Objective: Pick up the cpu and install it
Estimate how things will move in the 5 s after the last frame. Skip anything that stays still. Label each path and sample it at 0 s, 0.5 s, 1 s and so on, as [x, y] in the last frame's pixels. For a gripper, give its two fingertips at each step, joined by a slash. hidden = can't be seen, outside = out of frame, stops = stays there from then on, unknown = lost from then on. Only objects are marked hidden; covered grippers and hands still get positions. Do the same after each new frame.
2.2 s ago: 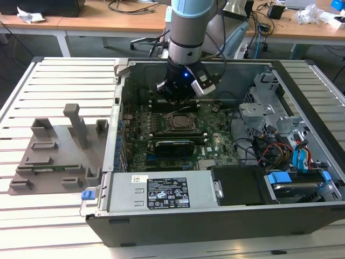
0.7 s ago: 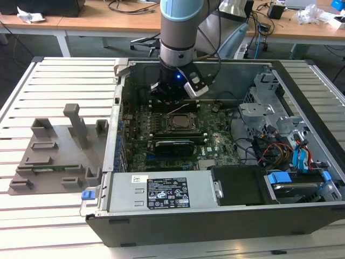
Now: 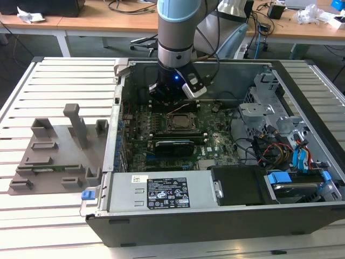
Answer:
gripper: [170, 114]/[169, 114] [170, 114]/[170, 114] [172, 114]/[172, 114] [175, 114]/[175, 114] [178, 115]/[178, 115] [180, 115]/[179, 115] [184, 116]/[184, 116] stops

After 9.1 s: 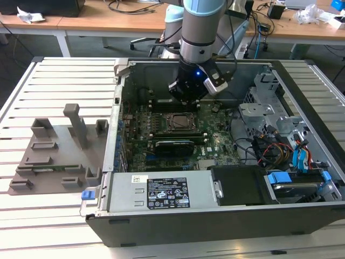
gripper: [186, 113]/[186, 113] [187, 117]/[187, 117] [188, 123]/[188, 123] [188, 123]/[188, 123] [189, 116]/[189, 116] [190, 113]/[190, 113] [190, 113]/[190, 113] [190, 113]/[190, 113] [190, 116]/[190, 116] [191, 119]/[191, 119] [192, 123]/[191, 123]

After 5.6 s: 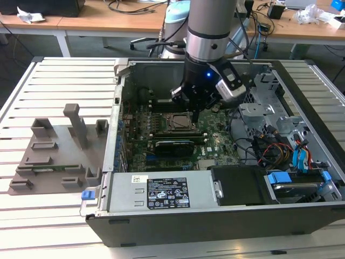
gripper: [192, 127]/[192, 127] [192, 124]/[191, 124] [191, 123]/[191, 123] [190, 127]/[190, 127] [186, 128]/[186, 128] [181, 130]/[181, 130] [176, 133]/[175, 133] [171, 136]/[171, 136] [168, 136]/[168, 136] [165, 136]/[165, 136] [164, 136]/[164, 136]

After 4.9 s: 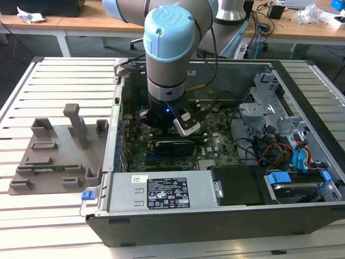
gripper: [164, 136]/[164, 136] [164, 134]/[164, 135] [164, 134]/[164, 134] [165, 134]/[164, 134] [167, 132]/[167, 132] [171, 132]/[171, 132] [177, 130]/[177, 130] [180, 128]/[180, 128] [181, 126]/[181, 126] [182, 122]/[182, 122] [183, 116]/[183, 116]

